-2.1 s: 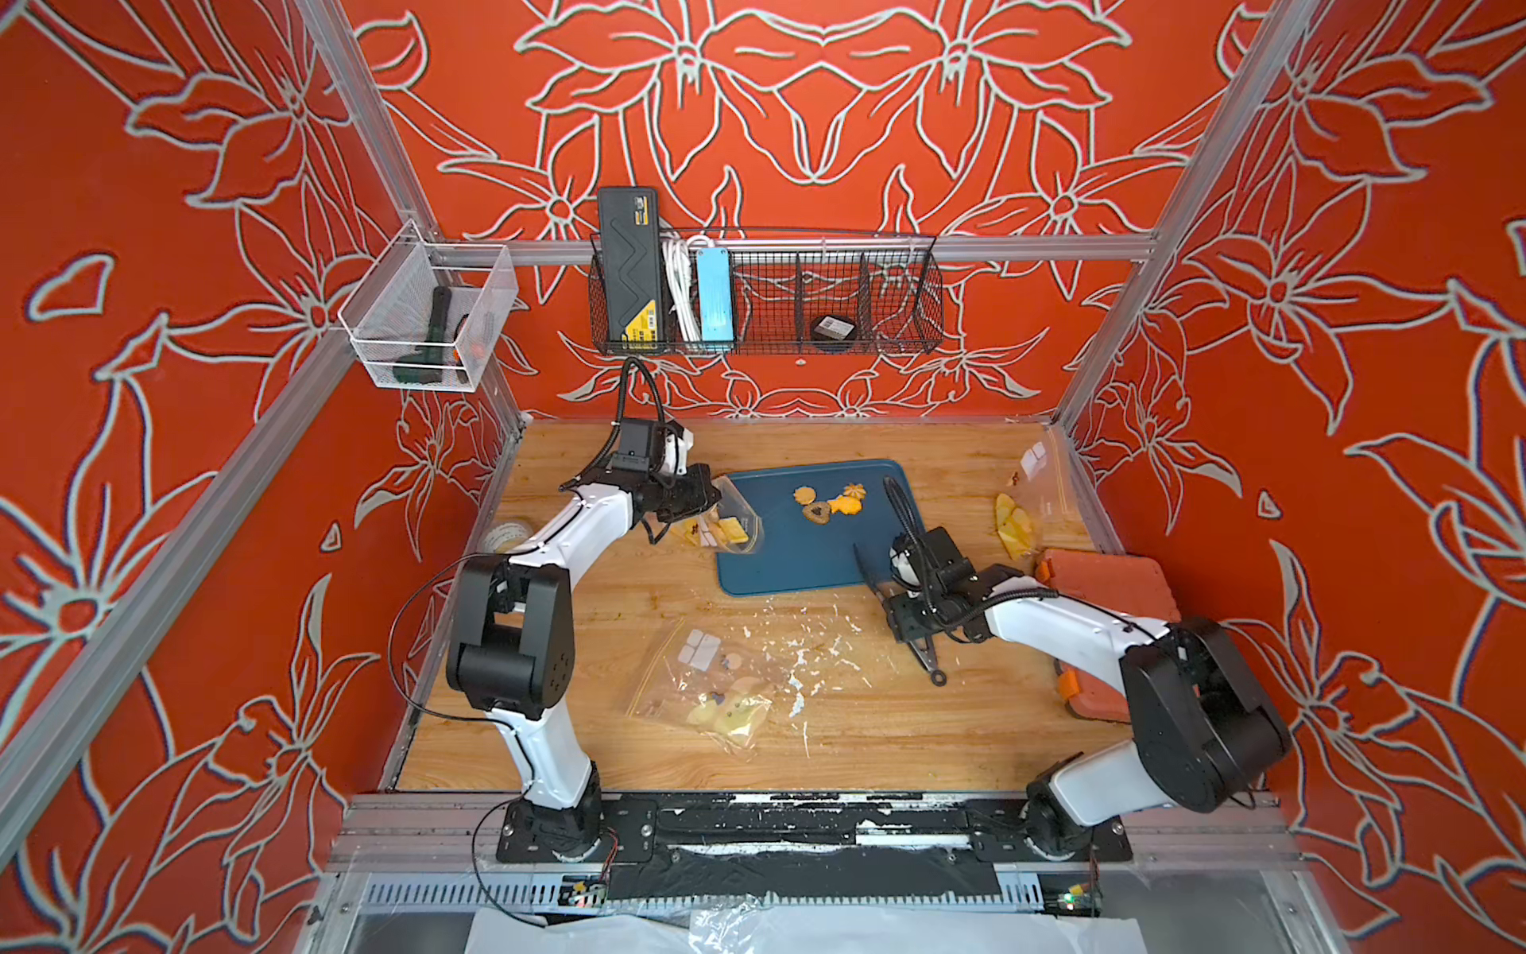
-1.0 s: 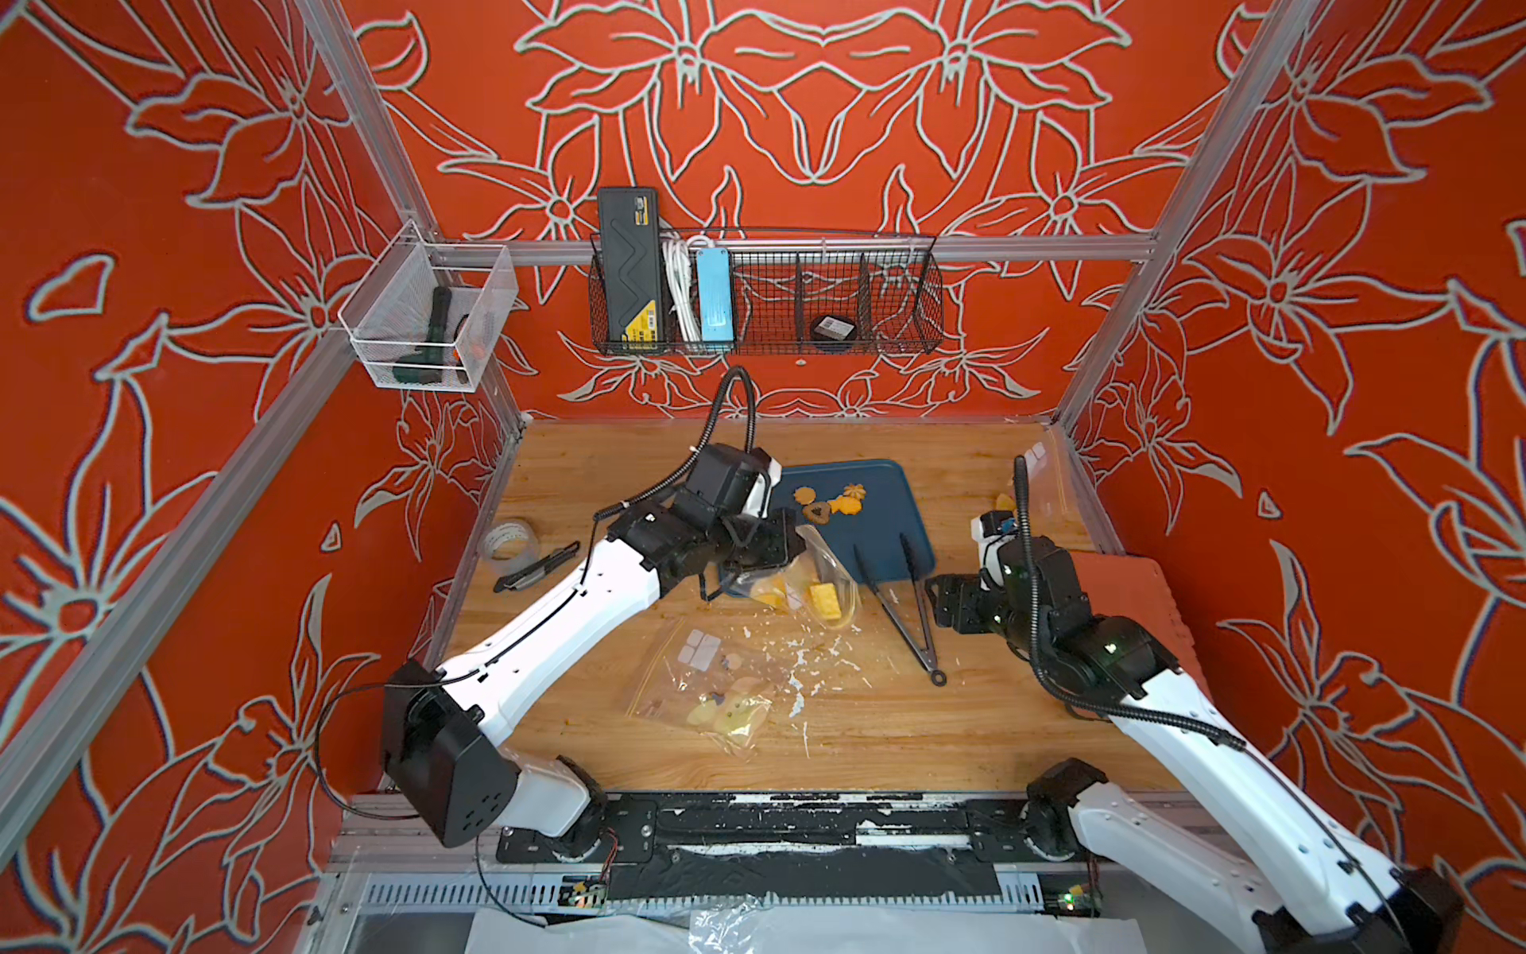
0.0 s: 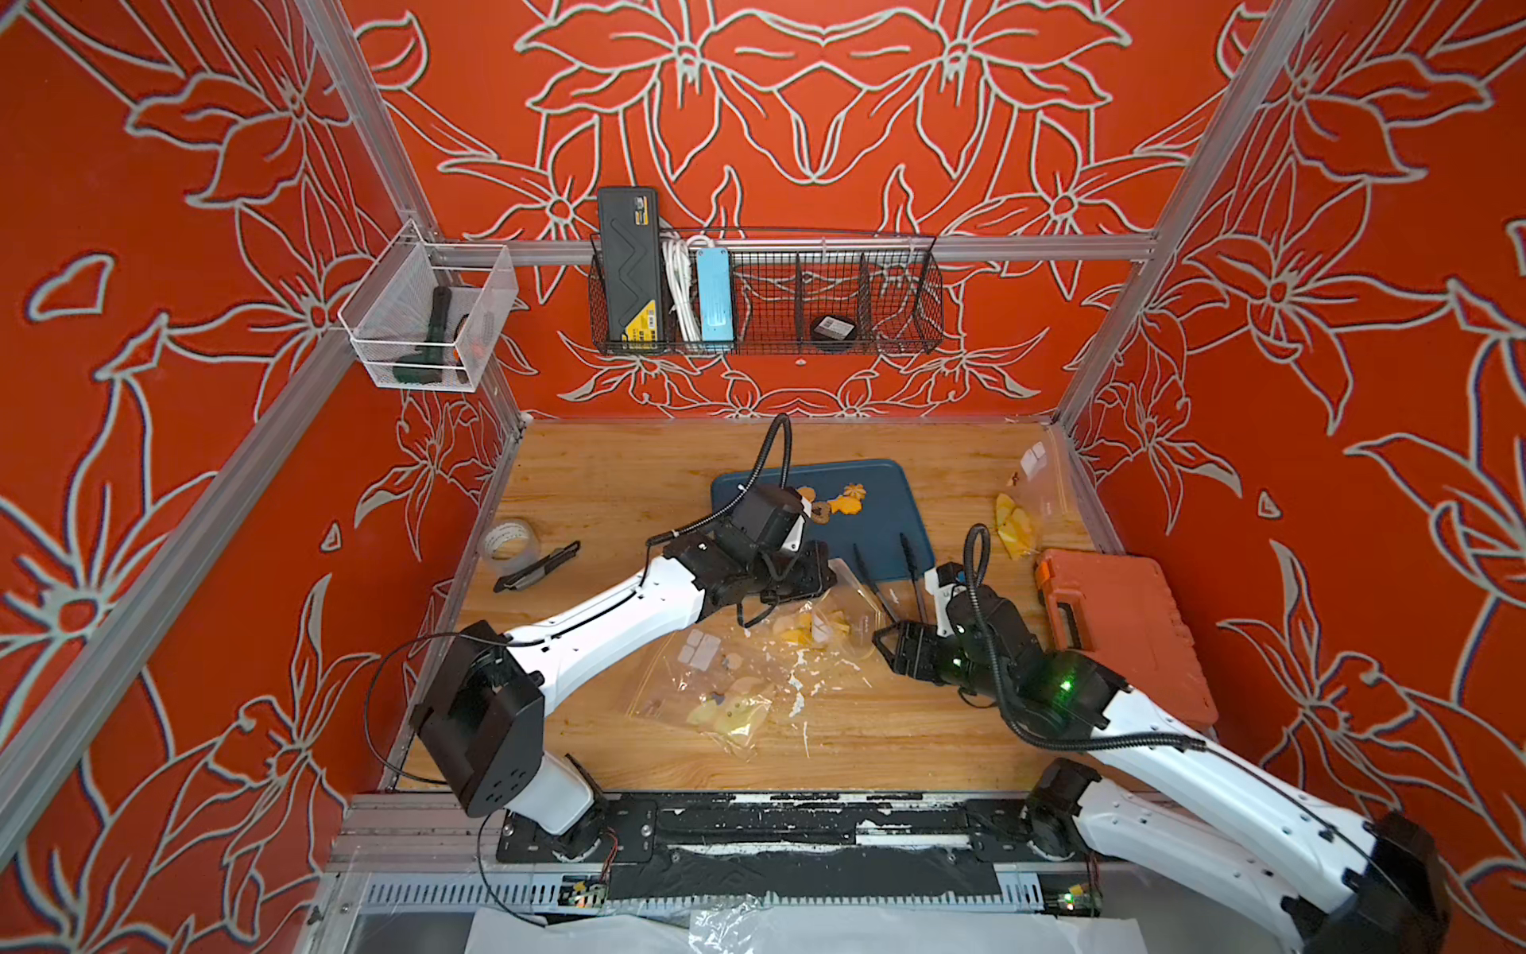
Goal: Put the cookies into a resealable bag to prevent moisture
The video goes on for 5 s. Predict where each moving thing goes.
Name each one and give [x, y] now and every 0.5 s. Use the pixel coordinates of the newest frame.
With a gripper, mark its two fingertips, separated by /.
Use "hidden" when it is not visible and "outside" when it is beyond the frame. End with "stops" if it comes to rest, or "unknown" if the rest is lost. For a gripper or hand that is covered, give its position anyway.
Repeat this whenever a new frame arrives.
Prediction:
clear resealable bag with bright yellow print and cookies: [827, 615] [829, 615] [851, 602] stops
left gripper: [837, 575]/[835, 582] [839, 575]/[836, 582] [853, 571]/[848, 578] [834, 582]/[819, 604] [807, 597]/[779, 638] [797, 597]/[780, 641] [805, 584]/[823, 615] [814, 582]/[831, 609] [817, 582]/[826, 593] [812, 582]/[818, 590] [807, 582]/[810, 587]
right gripper: [875, 634]/[889, 665] [879, 636]/[889, 659] [878, 616]/[884, 626] [877, 593]/[881, 600] [877, 571]/[880, 578] [874, 564]/[877, 571] [872, 571]/[874, 576] [867, 565]/[870, 572] [866, 562]/[869, 569] [873, 556]/[875, 562] [879, 550]/[881, 555]

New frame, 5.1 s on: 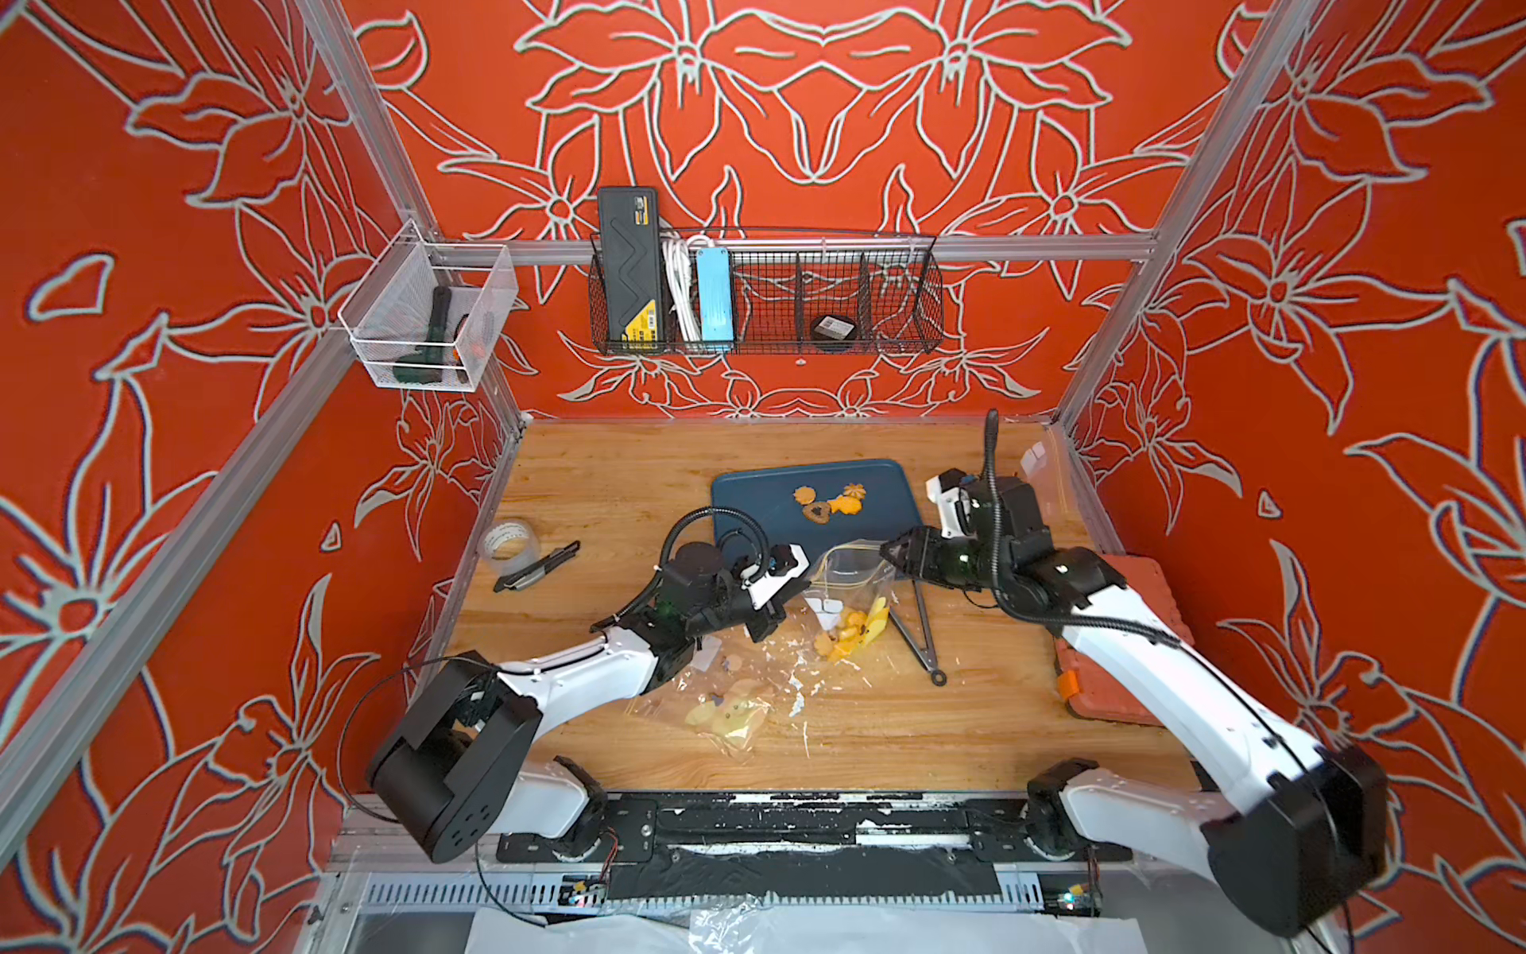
clear resealable bag with bright yellow print and cookies: [849, 601] [838, 591] [826, 580] [825, 580] [824, 580] [822, 580] [819, 579] [824, 583] [850, 602] [840, 605] [836, 603]
left gripper: [806, 582]/[808, 587] [793, 565]/[796, 570] [778, 547]/[783, 552] [776, 547]/[781, 552] [774, 548]/[779, 552] [770, 544]/[774, 549] [761, 539]/[765, 544] [751, 541]/[756, 546] [758, 563]/[766, 574] [773, 562]/[790, 589] [770, 562]/[793, 586]
right gripper: [880, 549]/[882, 553] [879, 539]/[880, 543] [878, 528]/[878, 533] [865, 522]/[865, 527] [859, 520]/[859, 525] [856, 520]/[856, 525] [859, 529]/[859, 533] [868, 553]/[868, 558] [874, 576]/[875, 581] stops

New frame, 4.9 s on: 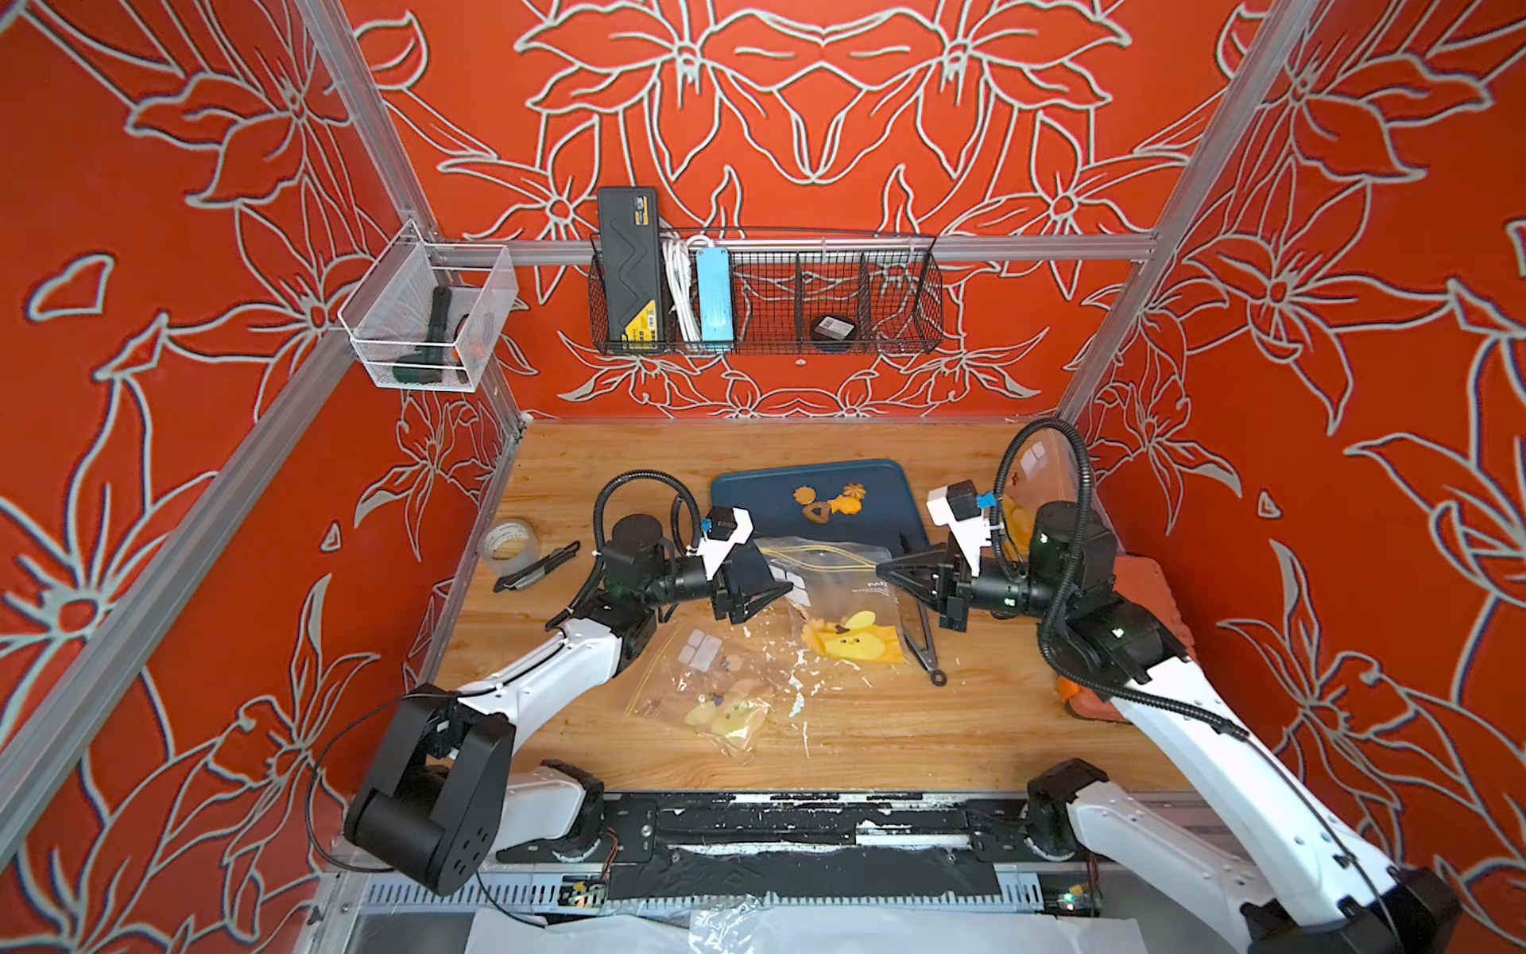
right gripper: [875, 568]/[875, 572] [882, 566]/[882, 571] [885, 566]/[885, 571] [887, 568]/[887, 572] [882, 583]/[882, 588] [870, 611]/[870, 615] [875, 618]/[876, 622] [880, 625]/[882, 630] [888, 625]/[890, 630] [887, 618]/[889, 622] [877, 608]/[880, 613]

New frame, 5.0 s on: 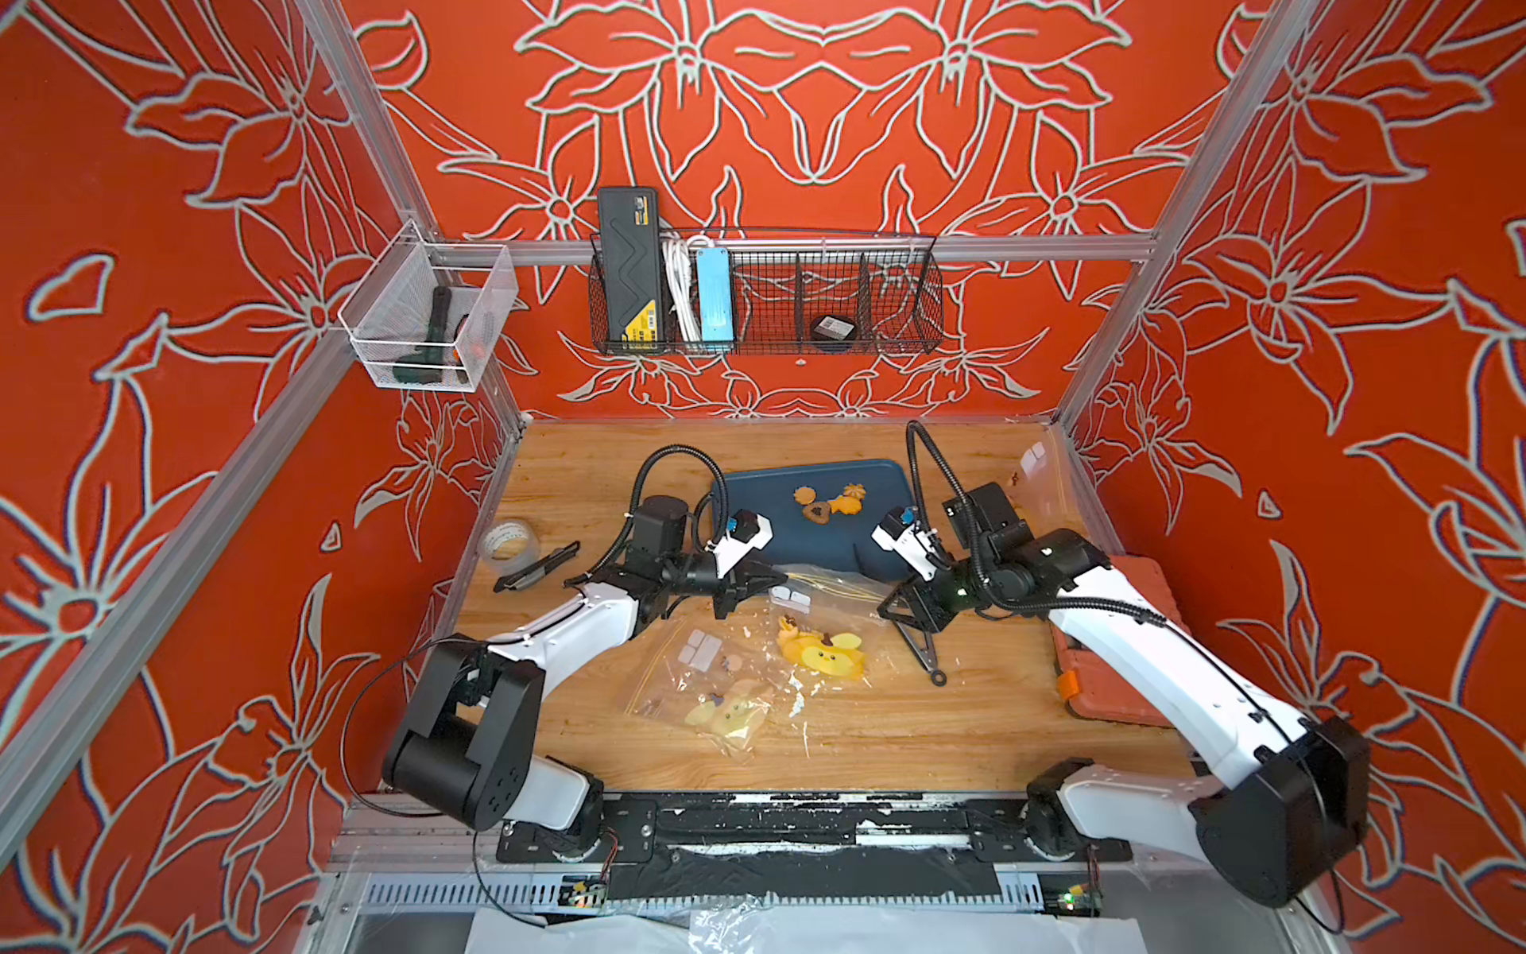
right gripper: [877, 608]/[880, 613] [875, 613]/[877, 618] [867, 607]/[869, 612] [861, 601]/[863, 605] [857, 595]/[859, 600] [849, 591]/[851, 596] [840, 589]/[843, 594] [832, 586]/[834, 590] [823, 584]/[825, 589] [814, 581]/[816, 586] [806, 579]/[809, 584]

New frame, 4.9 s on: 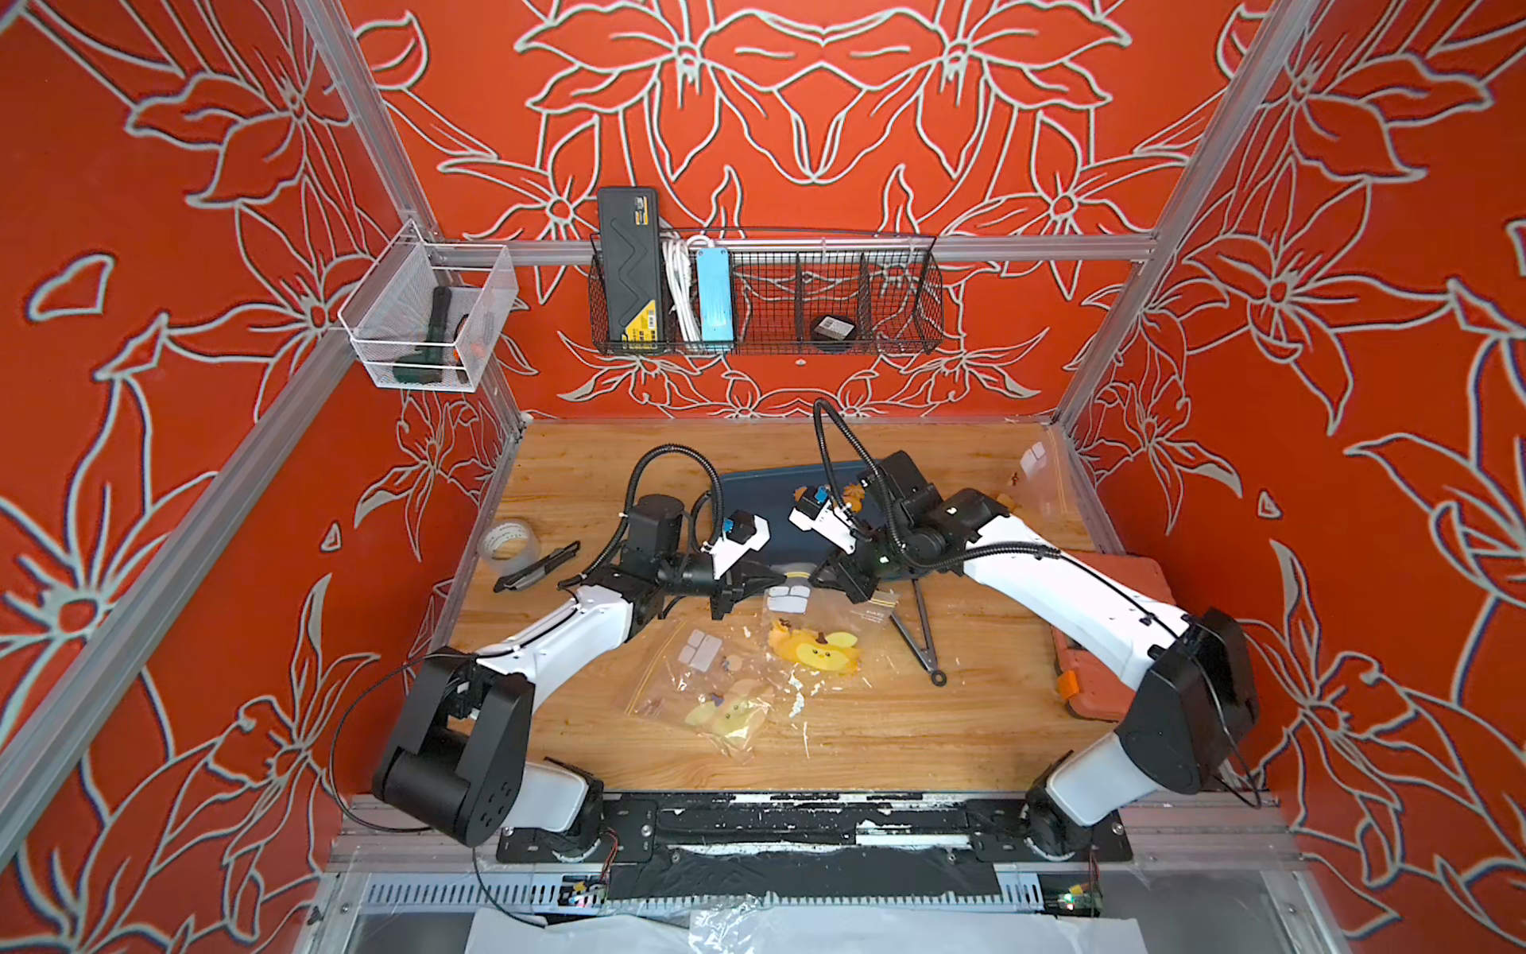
clear resealable bag with bright yellow print and cookies: [823, 622] [823, 622] [823, 622] [823, 622] [823, 622] [823, 622] [823, 621] [823, 618] [840, 604] [913, 546] [958, 530]
left gripper: [787, 575]/[787, 580] [785, 575]/[787, 580] [785, 575]/[787, 580] [787, 576]/[790, 581] [807, 581]/[809, 590] [809, 577]/[809, 582] [795, 575]/[797, 580] [780, 572]/[782, 577] [767, 559]/[768, 571] [737, 515]/[732, 551] [738, 535]/[731, 569]
right gripper: [808, 580]/[811, 584] [799, 577]/[801, 582] [823, 580]/[825, 584] [839, 588]/[842, 592] [839, 594]/[842, 599] [839, 594]/[842, 598] [839, 592]/[842, 597] [839, 591]/[842, 596] [859, 579]/[862, 584] [949, 530]/[951, 537] [983, 503]/[984, 510]

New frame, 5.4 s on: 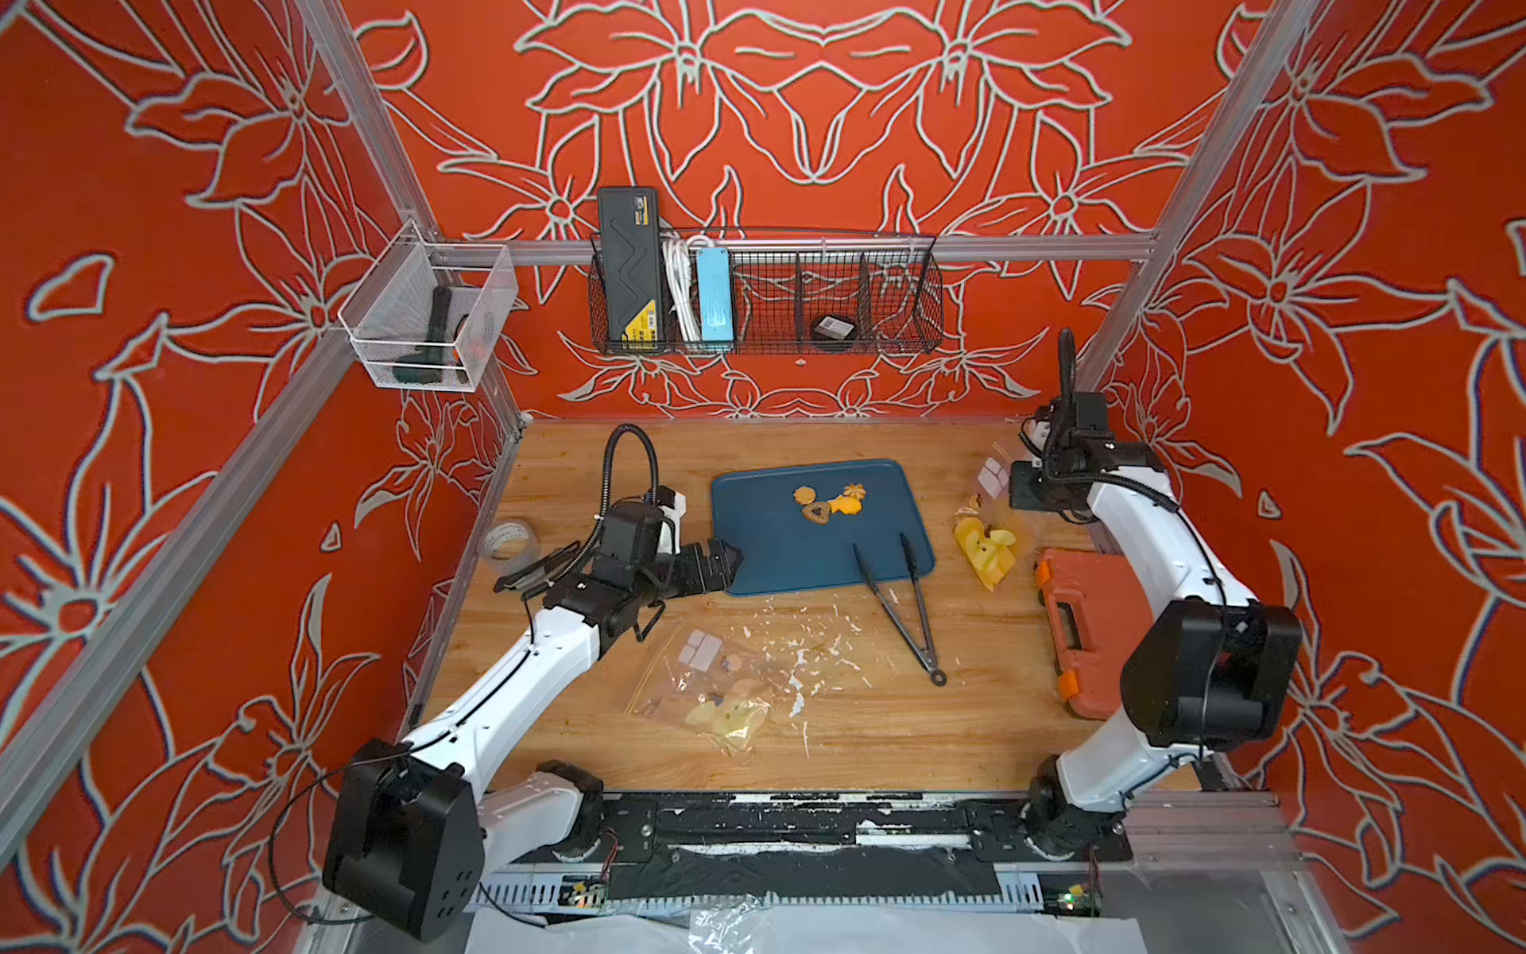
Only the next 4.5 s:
empty clear resealable bag with pale yellow print: [708, 684] [708, 684] [708, 684] [708, 684] [708, 684] [718, 663] [720, 658] [720, 658] [776, 663] [808, 665]
left gripper: [739, 551]/[730, 584] [727, 569]/[725, 602] [715, 587]/[720, 620] [655, 567]/[673, 602] [624, 556]/[646, 592] [648, 585]/[667, 621] [642, 597]/[663, 633] [647, 601]/[666, 634] [682, 620]/[695, 648] [706, 656]/[713, 680]
right gripper: [1011, 482]/[1011, 489] [968, 501]/[974, 525] [925, 520]/[937, 560] [784, 708]/[816, 742] [719, 749]/[755, 778] [786, 700]/[812, 735] [769, 664]/[787, 691] [763, 649]/[773, 665] [824, 660]/[830, 672] [856, 665]/[861, 677]

